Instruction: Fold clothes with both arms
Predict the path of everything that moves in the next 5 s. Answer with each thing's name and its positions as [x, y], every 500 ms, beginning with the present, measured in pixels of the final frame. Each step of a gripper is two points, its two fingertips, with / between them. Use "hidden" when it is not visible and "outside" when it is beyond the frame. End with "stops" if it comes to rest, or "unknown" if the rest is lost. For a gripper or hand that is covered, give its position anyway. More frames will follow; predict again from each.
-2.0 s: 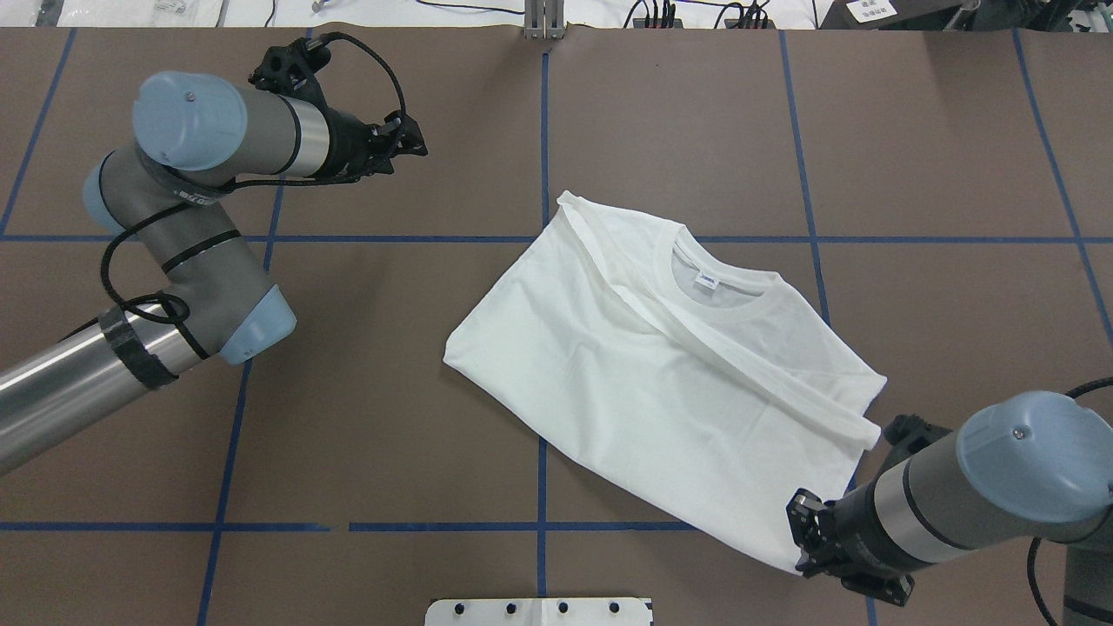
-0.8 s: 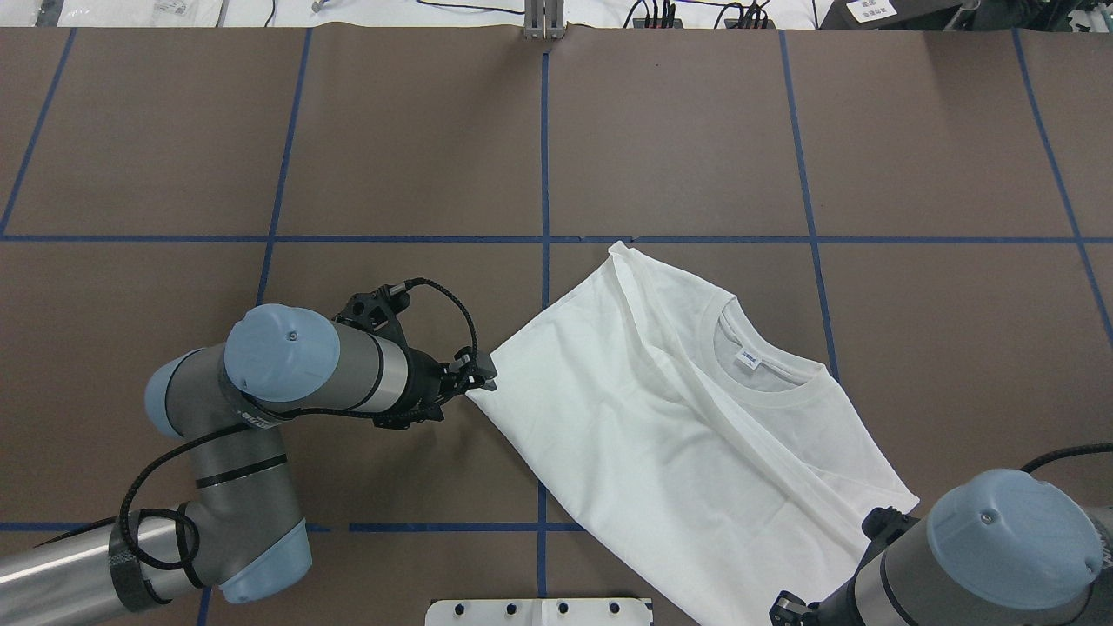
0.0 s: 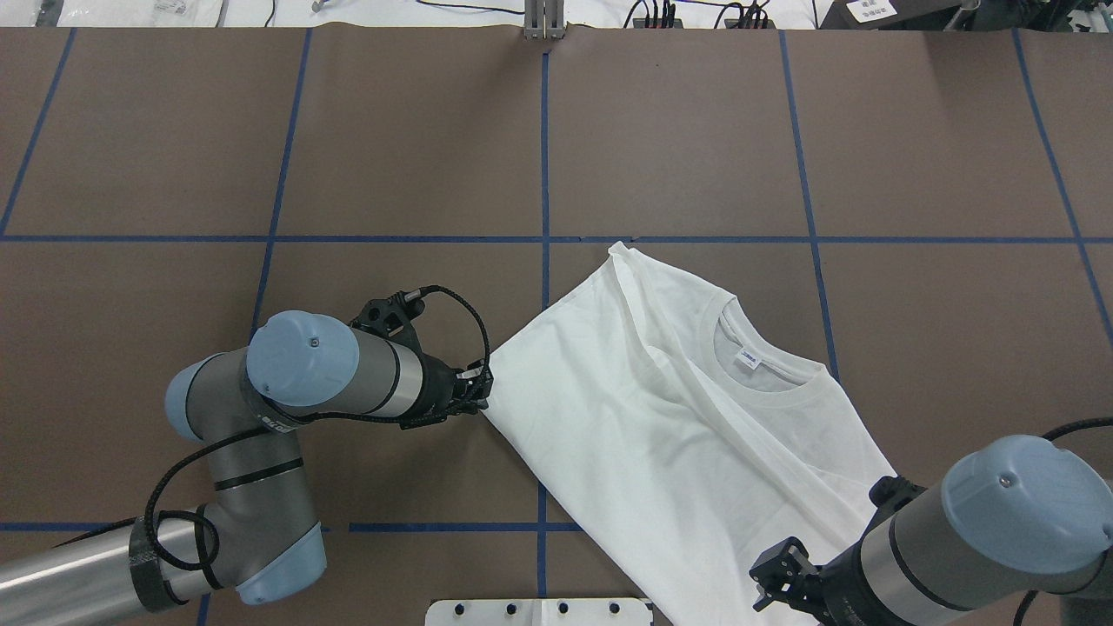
white t-shirt: [690, 435] [690, 435] [690, 435] [690, 435] [690, 435] [690, 435] [650, 414] [603, 358] [559, 295] [551, 285] [551, 285]
robot's left gripper: [476, 407]/[488, 401] [477, 391]/[478, 391] [469, 363]/[469, 362] [453, 371]/[484, 356] [457, 385]/[493, 368] [481, 398]/[490, 394] [471, 361]/[472, 361] [420, 241]/[421, 241] [453, 128]/[454, 128] [453, 103]/[470, 102] [398, 128]/[435, 124]
robot's right gripper: [763, 610]/outside [757, 585]/outside [758, 575]/outside [752, 548]/[821, 618] [748, 522]/[814, 592] [748, 516]/[814, 587] [754, 495]/[818, 566] [762, 463]/[822, 534] [757, 400]/[813, 470] [717, 347]/[770, 412] [637, 322]/[693, 375]

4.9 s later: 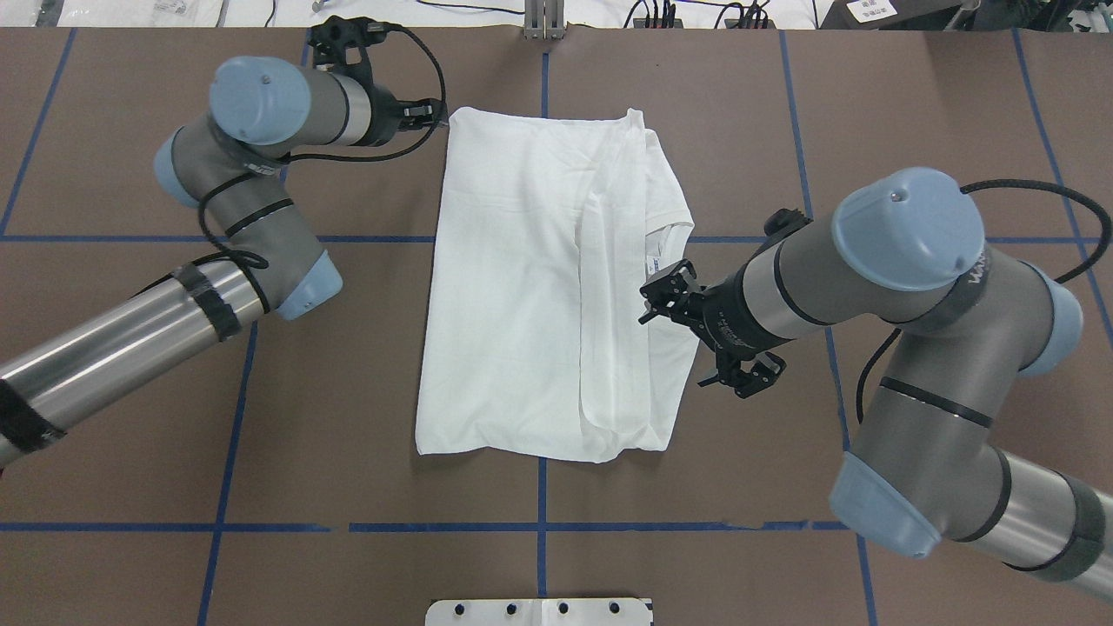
robot's left gripper: [413, 121]/[451, 117] [345, 145]/[383, 140] [330, 148]/[369, 143] [327, 149]/[366, 144] [325, 155]/[364, 148] [327, 154]/[365, 146] [329, 153]/[368, 144] [299, 179]/[337, 171] [293, 186]/[331, 178] stops
robot's right gripper: [649, 321]/[703, 378] [597, 350]/[660, 381] [586, 390]/[656, 390] [581, 414]/[647, 399] [590, 419]/[652, 399] [669, 421]/[732, 396] [734, 440]/[800, 413] [641, 406]/[706, 380] [577, 389]/[633, 367] [586, 408]/[615, 396] [593, 423]/[618, 412]

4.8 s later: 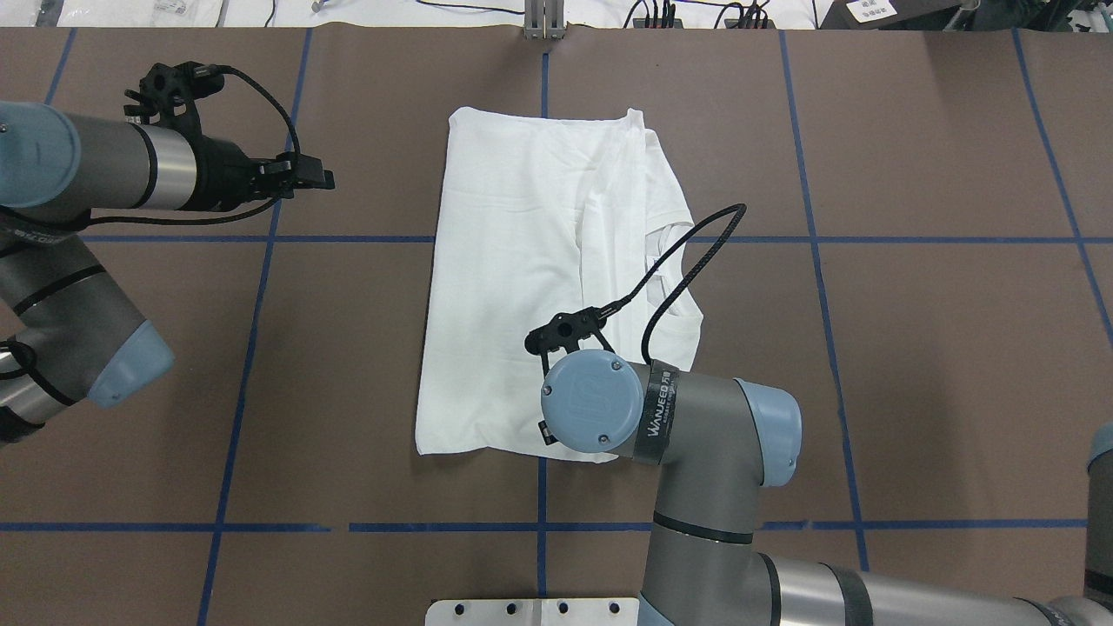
robot's right gripper: [587, 419]/[616, 407] [619, 423]/[619, 423] [645, 433]/[645, 433] [663, 460]/[677, 455] [637, 459]/[697, 451] [630, 438]/[691, 473] [639, 427]/[687, 479] [646, 429]/[690, 481] [653, 436]/[690, 479] [662, 449]/[674, 463] [658, 456]/[660, 459]

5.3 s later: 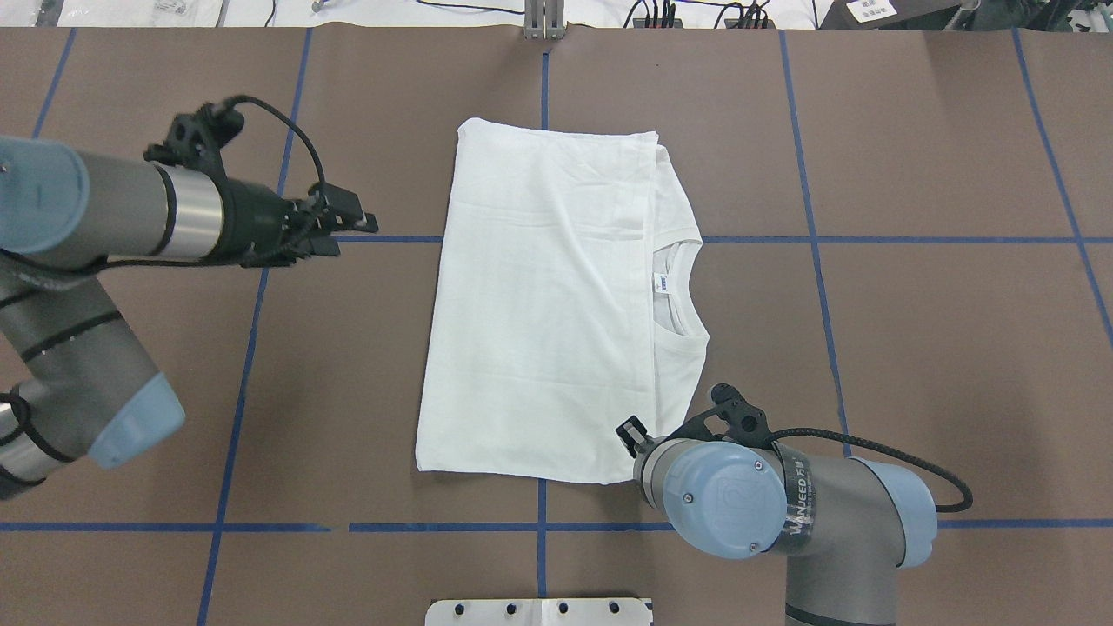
white t-shirt: [558, 304] [560, 306] [562, 308] [562, 308] [562, 308] [563, 313] [561, 361] [558, 364] [556, 332] [555, 296] [553, 287]
robot's left gripper: [332, 232]/[368, 212] [386, 360]/[427, 333] [400, 436]/[454, 408] [407, 472]/[455, 450] [417, 475]/[448, 460] [438, 470]/[440, 470] [465, 538]/[466, 538] [468, 523]/[469, 523] [445, 360]/[447, 360] [432, 241]/[434, 240] [414, 204]/[421, 202]
robot's right gripper: [647, 461]/[648, 463] [651, 463]/[653, 466] [649, 464]/[651, 467] [649, 466]/[651, 468] [648, 466]/[650, 469] [648, 467]/[650, 469] [647, 506]/[649, 508] [651, 479]/[653, 482] [650, 349]/[652, 352] [648, 241]/[650, 243] [630, 199]/[646, 210]

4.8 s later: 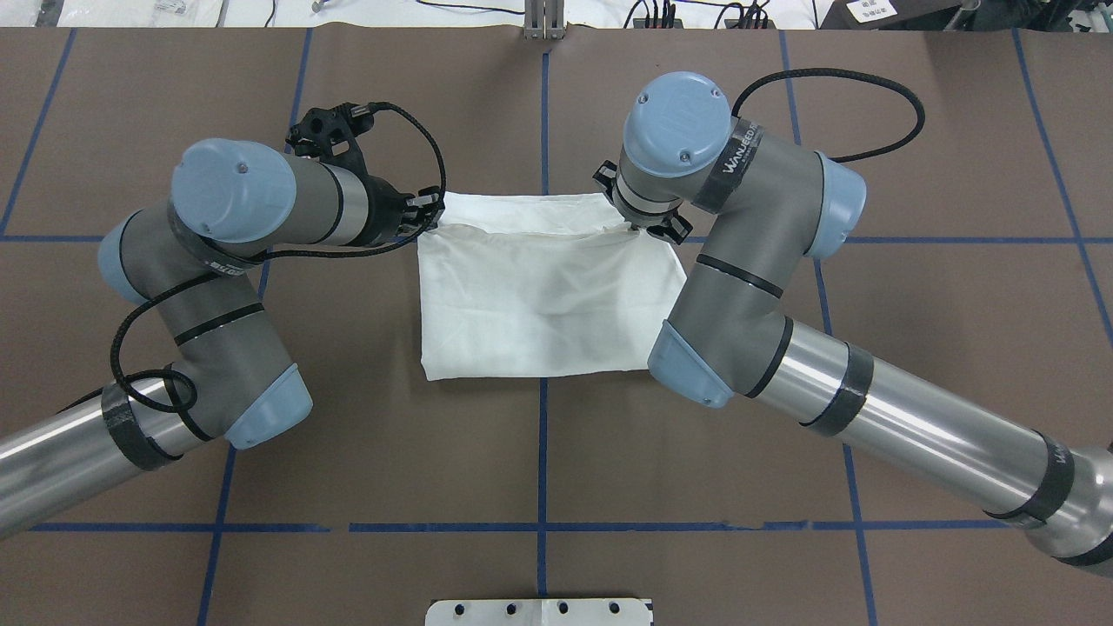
robot's left gripper: [431, 222]/[433, 221] [374, 167]/[398, 160] [309, 125]/[341, 121] [131, 72]/[162, 80] outside outside outside outside outside outside outside
robot's right gripper: [634, 219]/[637, 222] [658, 155]/[697, 178] [779, 113]/[842, 134] [984, 89]/[1056, 91] outside outside [1100, 193]/outside [1104, 198]/outside [1102, 198]/outside [1104, 204]/outside [1111, 214]/outside

